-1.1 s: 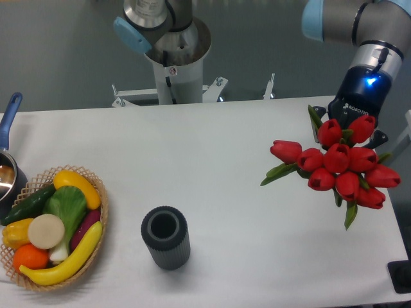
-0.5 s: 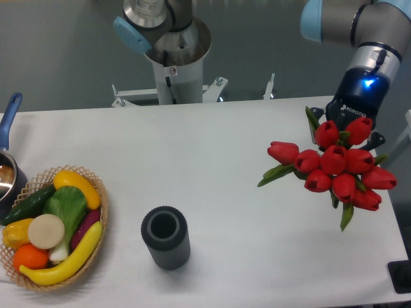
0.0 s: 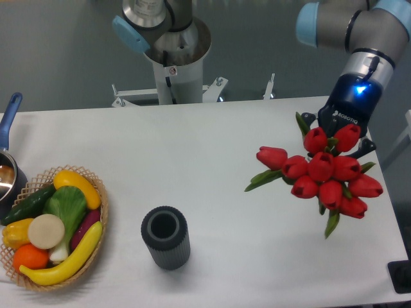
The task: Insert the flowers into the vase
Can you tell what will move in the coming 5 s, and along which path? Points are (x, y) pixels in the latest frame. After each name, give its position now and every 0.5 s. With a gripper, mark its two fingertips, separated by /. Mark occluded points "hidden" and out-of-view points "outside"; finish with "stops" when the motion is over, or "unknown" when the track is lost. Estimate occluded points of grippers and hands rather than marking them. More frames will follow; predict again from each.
red tulip bouquet: (322, 175) (293, 184) (255, 174) (202, 157) (158, 163) (148, 177) (145, 193) (147, 205) (146, 211) (149, 218) (158, 219)
gripper: (319, 178)/(311, 175) (300, 199)/(292, 195) (260, 195)/(253, 190) (209, 184)/(203, 178) (164, 189)/(159, 183) (157, 199)/(152, 192) (154, 210)/(149, 202) (156, 220)/(151, 212) (157, 223)/(151, 214) (158, 231)/(152, 220) (163, 235)/(150, 214)

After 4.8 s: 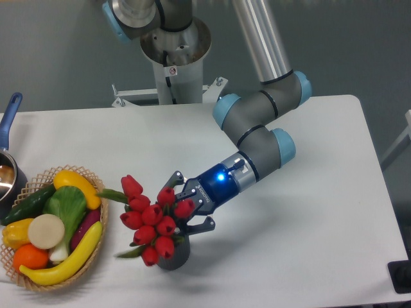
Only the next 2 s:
red tulip bouquet: (154, 223) (164, 214) (167, 211) stops
gripper: (161, 234)/(151, 218) (176, 240)/(152, 204) (179, 239)/(156, 205) (214, 216)/(186, 187) (318, 179)/(279, 163)

